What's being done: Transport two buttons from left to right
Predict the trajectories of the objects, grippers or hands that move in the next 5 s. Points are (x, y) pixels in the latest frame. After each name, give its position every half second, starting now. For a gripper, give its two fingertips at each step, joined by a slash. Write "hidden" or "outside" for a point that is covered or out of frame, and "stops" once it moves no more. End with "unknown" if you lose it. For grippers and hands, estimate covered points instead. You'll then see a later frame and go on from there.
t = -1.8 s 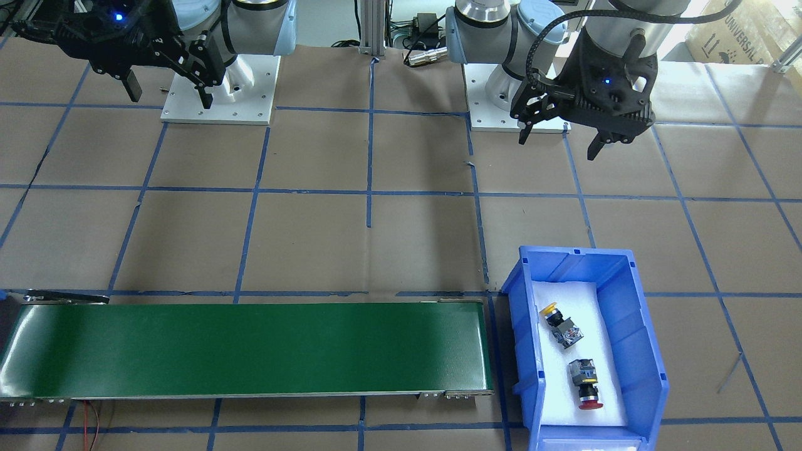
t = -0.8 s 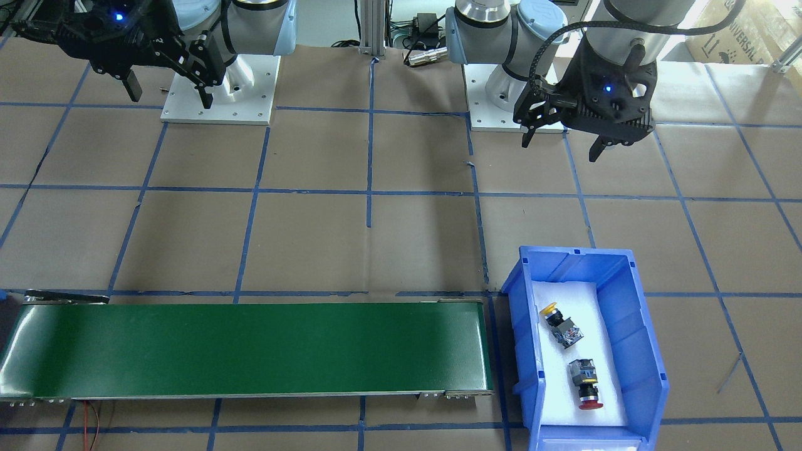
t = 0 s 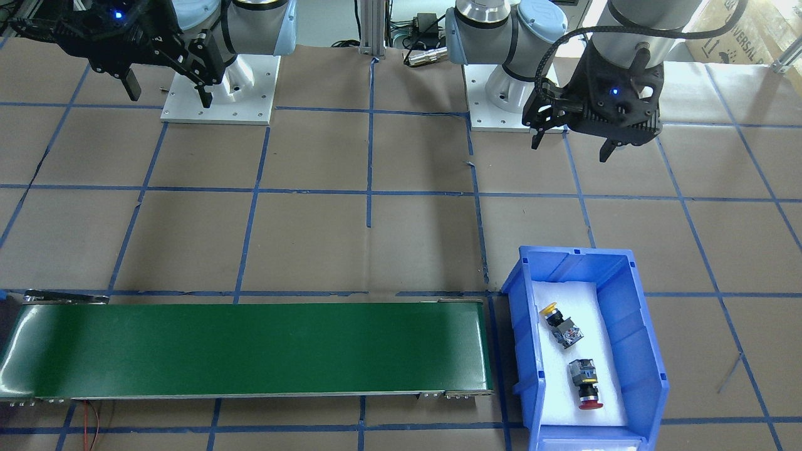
robot's left gripper: (598, 158)/(536, 146) (596, 161)/(536, 150) (597, 163)/(536, 151) (598, 162)/(537, 151) (599, 160)/(537, 148) (599, 157)/(537, 146) (602, 156)/(540, 145) (607, 160)/(545, 149) (623, 205)/(561, 196) (648, 285)/(591, 280) (643, 342)/(588, 339)

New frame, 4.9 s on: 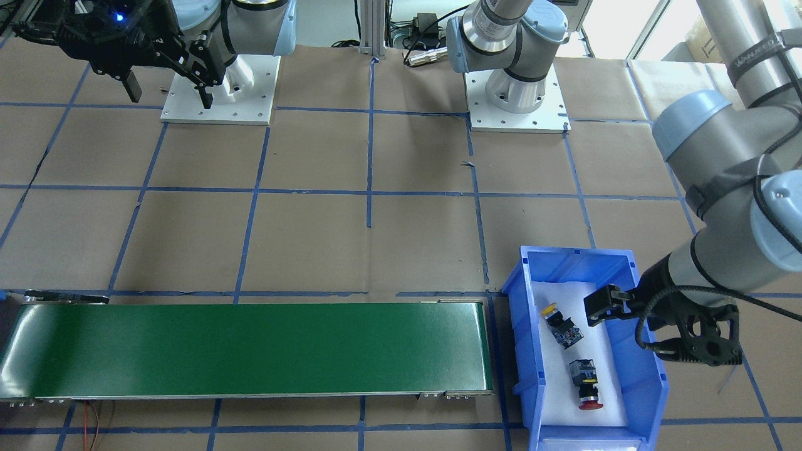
red-capped push button: (585, 383) (585, 383) (585, 383) (587, 384) (590, 385) (592, 383) (581, 350) (569, 317) (519, 332) (474, 354) (453, 358)
robot's left gripper: (645, 337)/(590, 334) (628, 351)/(579, 348) (607, 357)/(570, 356) (601, 360)/(565, 360) (597, 366)/(564, 365) (606, 370)/(588, 369) (633, 327)/(612, 326) (596, 280)/(573, 279) (514, 310)/(492, 311) (470, 338)/(450, 340) (446, 347)/(426, 348)

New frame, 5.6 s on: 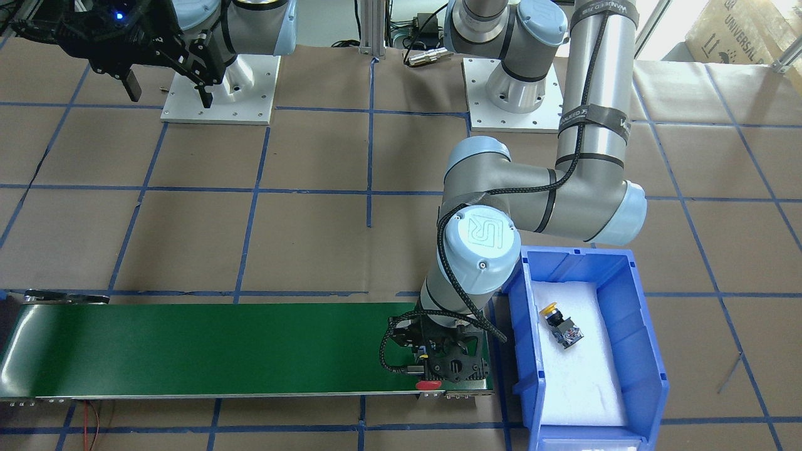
red-capped push button: (427, 363) (421, 361) (416, 358) (410, 356) (402, 356) (395, 357) (387, 357) (379, 357) (371, 357) (363, 357) (357, 358)
robot's left gripper: (434, 346)/(415, 347) (434, 339)/(414, 340) (450, 330)/(410, 332) (539, 322)/(483, 328) (637, 300)/(582, 303) (630, 296)/(577, 298) (619, 302)/(574, 308) (624, 308)/(577, 317) (616, 317)/(573, 328) (605, 318)/(563, 332) (593, 317)/(553, 330)
robot's right gripper: (208, 105)/(142, 98) (208, 105)/(142, 99) (207, 105)/(142, 99) (209, 105)/(144, 99) (220, 111)/(155, 108) (245, 139)/(181, 140) (280, 175)/(217, 181) (324, 222)/(264, 231) (362, 278)/(303, 286) (383, 317)/(327, 324) (377, 332)/(324, 339)

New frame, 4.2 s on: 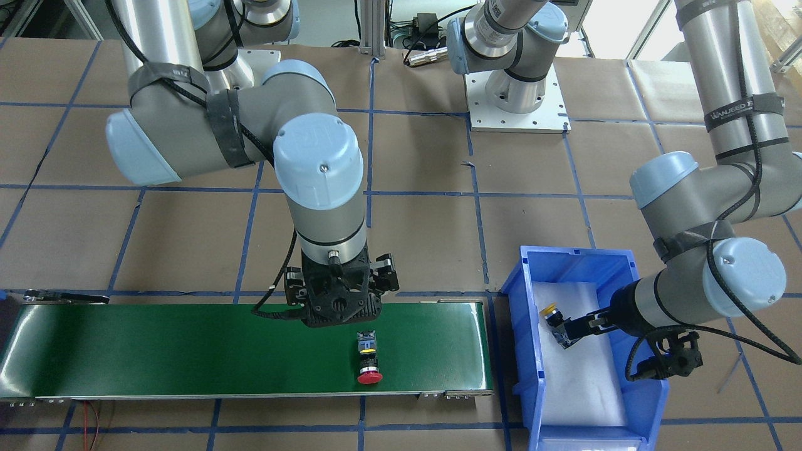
red-capped push button: (367, 357) (360, 358) (353, 358) (347, 357) (343, 354) (308, 343) (221, 320) (106, 276) (0, 237) hidden hidden
yellow-capped push button: (563, 326) (563, 326) (563, 326) (565, 325) (575, 321) (585, 308) (595, 281) (546, 294) (498, 307) (458, 328) (424, 345)
robot's left gripper: (611, 318)/(568, 331) (599, 317)/(558, 331) (591, 317)/(551, 330) (582, 320)/(549, 331) (581, 325)/(563, 331) (599, 312)/(579, 318) (607, 286)/(584, 292) (560, 284)/(534, 289) (509, 311)/(483, 316) (457, 342)/(432, 347) (438, 340)/(414, 344)
robot's right gripper: (377, 300)/(319, 308) (380, 328)/(325, 335) (377, 333)/(324, 340) (373, 334)/(328, 340) (356, 332)/(336, 336) (325, 319)/(306, 324) (227, 289)/(204, 294) (96, 244)/(71, 250) outside outside outside

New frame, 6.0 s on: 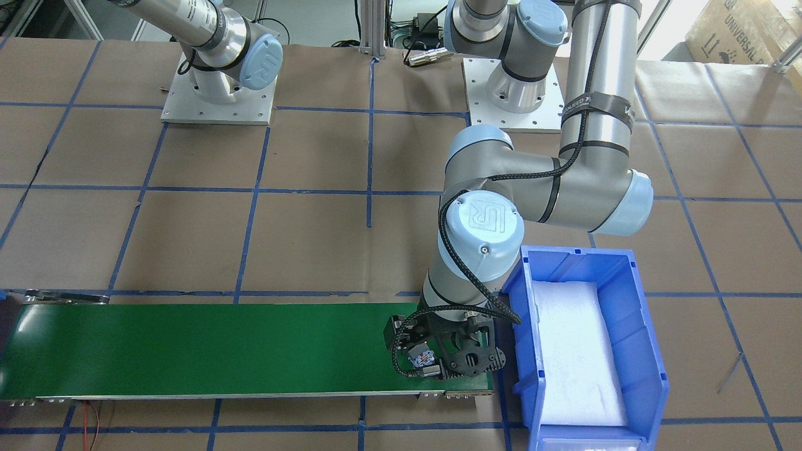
yellow-capped push button: (416, 348) (406, 348) (397, 348) (389, 348) (380, 348) (371, 348) (363, 348) (355, 348) (347, 348) (341, 348) (333, 348)
robot's left gripper: (458, 338)/(405, 349) (506, 323)/(449, 326) (558, 267)/(496, 260) (557, 223)/(494, 215) (574, 198)/(510, 190) (558, 191)/(495, 177) (570, 189)/(507, 177) (575, 191)/(512, 180) (575, 188)/(512, 178) (564, 157)/(505, 148) (562, 150)/(504, 142)
robot's right gripper: outside outside outside outside outside outside outside outside outside (49, 229)/outside (159, 177)/(94, 185)

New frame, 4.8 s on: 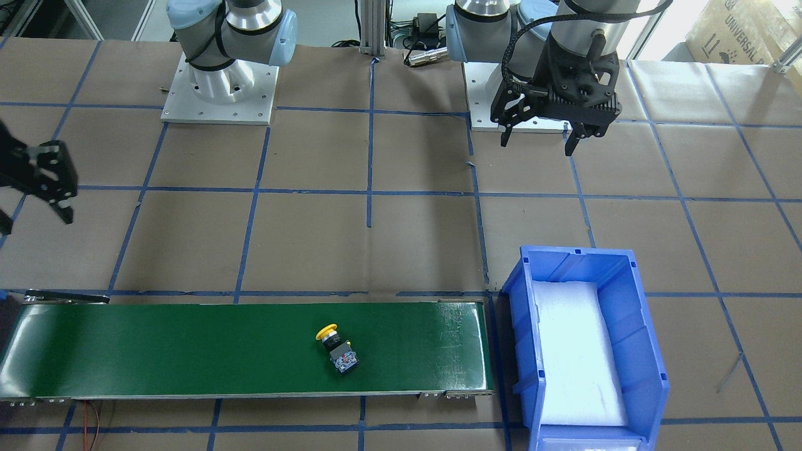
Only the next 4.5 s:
yellow-capped push button: (337, 348) (328, 348) (319, 349) (311, 349) (303, 350) (294, 350) (286, 350) (280, 350) (272, 351) (264, 351)
robot's right gripper: (119, 193)/(61, 202) (187, 171)/(112, 175) (202, 169)/(130, 171) (210, 164)/(141, 166) (212, 165)/(142, 167) (217, 179)/(148, 183) (258, 257)/(193, 269) (287, 318)/(226, 335) (291, 344)/(233, 361) (295, 351)/(240, 368)

